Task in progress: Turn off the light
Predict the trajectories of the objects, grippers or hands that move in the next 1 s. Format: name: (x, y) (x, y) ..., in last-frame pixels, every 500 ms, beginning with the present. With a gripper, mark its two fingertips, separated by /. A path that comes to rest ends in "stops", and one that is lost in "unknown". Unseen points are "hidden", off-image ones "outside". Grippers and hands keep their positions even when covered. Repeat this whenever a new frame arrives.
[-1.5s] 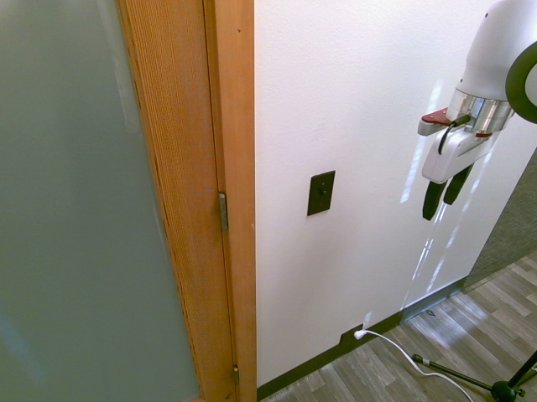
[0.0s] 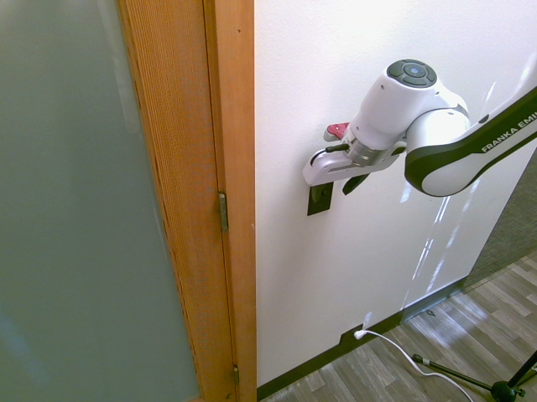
robot gripper: (316, 202)/(346, 193) (322, 196)/(339, 192) (323, 200)/(330, 198)

